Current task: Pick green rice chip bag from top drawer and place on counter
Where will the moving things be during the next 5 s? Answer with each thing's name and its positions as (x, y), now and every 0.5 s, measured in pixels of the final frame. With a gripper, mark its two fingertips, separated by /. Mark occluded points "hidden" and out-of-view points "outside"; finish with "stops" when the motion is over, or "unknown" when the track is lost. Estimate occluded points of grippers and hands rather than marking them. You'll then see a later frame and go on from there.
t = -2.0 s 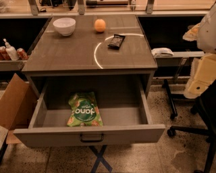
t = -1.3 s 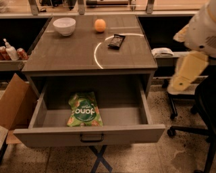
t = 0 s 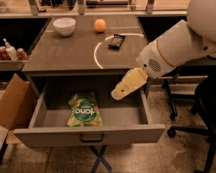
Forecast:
robot gripper: (115, 98)/(113, 93) (97, 109)/(96, 105) (85, 123)/(84, 118) (83, 121)/(82, 116) (81, 118)/(80, 114) (79, 116)/(78, 112) (76, 114)/(75, 110) (64, 107)/(63, 103) (64, 108)/(63, 105) (65, 109)/(64, 106) (65, 111)/(64, 107)

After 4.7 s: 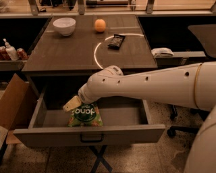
green rice chip bag: (84, 110) (84, 110) (84, 110) (84, 111) (81, 113) (70, 110) (65, 106) (63, 104) (65, 98) (70, 86) (79, 66)
robot gripper: (65, 110)/(64, 106) (65, 112)/(64, 108) (65, 114)/(67, 108) (69, 115)/(71, 106) (73, 113)/(73, 108) (65, 107)/(65, 103) (60, 102)/(60, 98) (58, 99)/(59, 96) (60, 93)/(61, 90) (65, 79)/(66, 75) (76, 53)/(76, 48)

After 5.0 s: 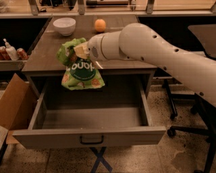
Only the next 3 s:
green rice chip bag: (79, 66) (80, 65) (83, 55) (86, 44) (87, 40) (87, 42) (88, 44)
robot gripper: (76, 53)/(76, 48) (76, 51)/(76, 47) (80, 42)/(80, 38) (83, 32)/(83, 28) (84, 28)/(84, 24) (79, 30)/(79, 27) (74, 33)/(73, 29)

